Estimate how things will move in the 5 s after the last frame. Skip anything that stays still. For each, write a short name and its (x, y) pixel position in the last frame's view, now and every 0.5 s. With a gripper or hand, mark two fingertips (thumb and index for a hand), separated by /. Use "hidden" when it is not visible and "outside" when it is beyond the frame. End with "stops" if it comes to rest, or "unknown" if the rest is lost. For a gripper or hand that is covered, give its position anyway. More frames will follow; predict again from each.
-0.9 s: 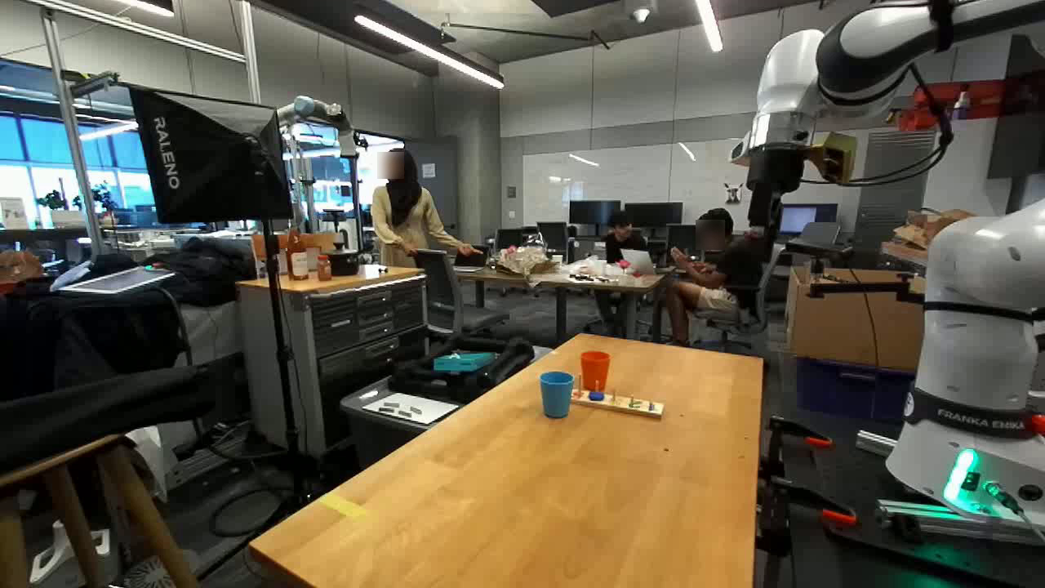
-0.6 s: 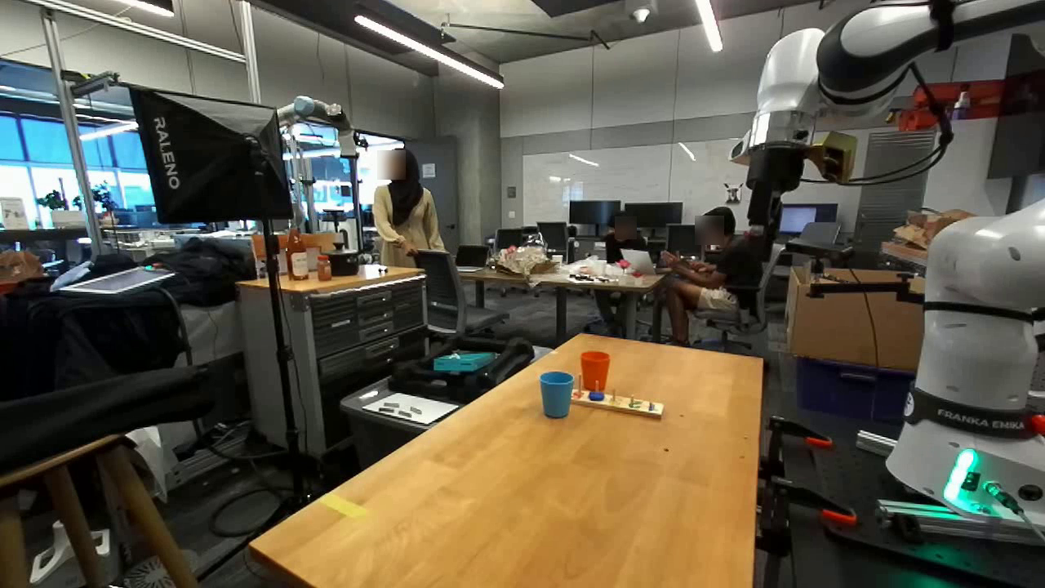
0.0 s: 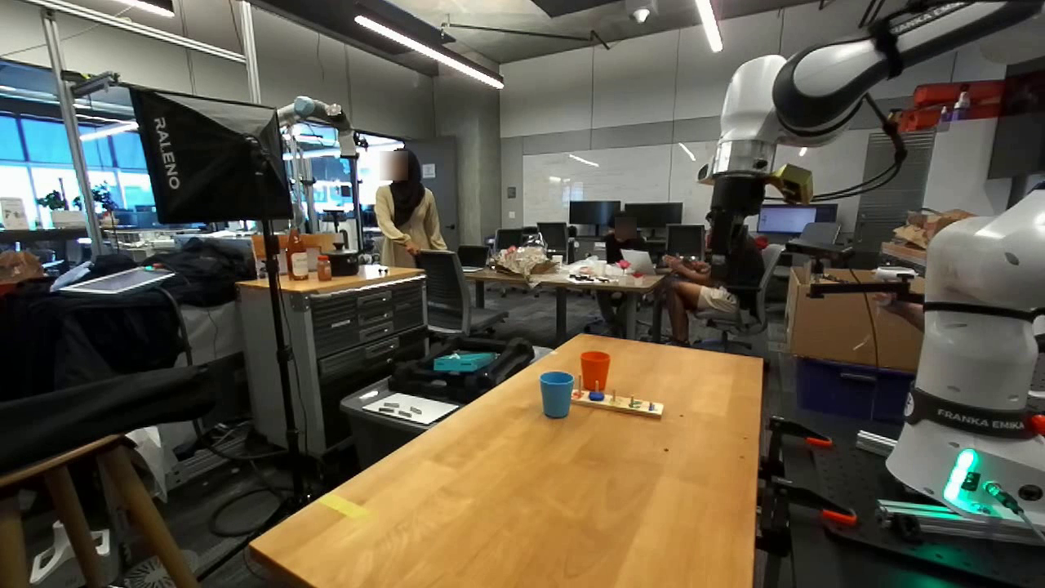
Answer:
blue plastic cup: (557, 394) (557, 394) (557, 394) (557, 394) (557, 394) (556, 393) (552, 382) (541, 344) (571, 316) (594, 325) (596, 335)
human hand on the right: outside (833, 294)/(823, 298) (813, 301)/(803, 305) (805, 321)/(795, 326) (807, 325)/(798, 330) (817, 330)/(807, 335) (833, 322)/(823, 329) (859, 300)/(849, 307) (872, 319)/(862, 326) (863, 329)/(852, 334) (860, 328)/(849, 333)
human hand on the left: outside outside outside (466, 251)/(471, 257) (473, 236)/(479, 241) (465, 248)/(470, 255) outside (452, 256)/(456, 265) (436, 249)/(440, 256) (450, 248)/(456, 255) (458, 248)/(463, 255)
gripper: (727, 282)/(718, 280) (661, 301)/(644, 303) (589, 319)/(564, 322) (552, 351)/(526, 358) (548, 377)/(521, 386) (545, 387)/(529, 393) (547, 386)/(545, 386) (533, 344)/(531, 344) (558, 304)/(556, 305) (587, 321)/(585, 321) (585, 331)/(583, 331)

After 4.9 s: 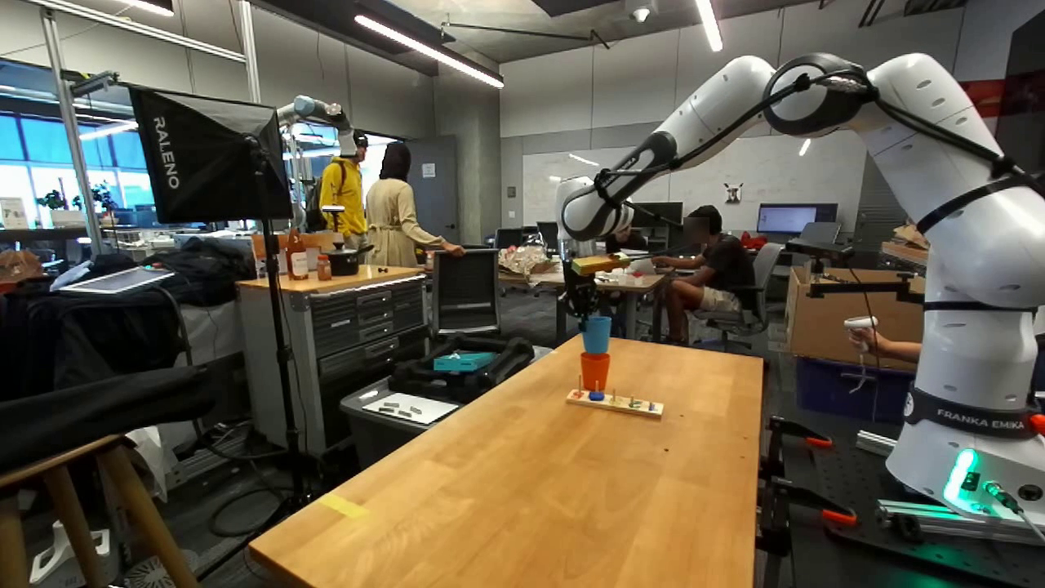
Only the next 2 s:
blue plastic cup: (596, 335) (594, 335) (597, 332) (596, 360) (596, 363)
human hand on the right: (860, 328)/(849, 333) (860, 327)/(849, 332) (863, 331)/(853, 336) (861, 332)/(851, 336) (878, 303)/(868, 308)
human hand on the left: (457, 248)/(462, 255) (460, 248)/(465, 255) (470, 248)/(477, 253) stops

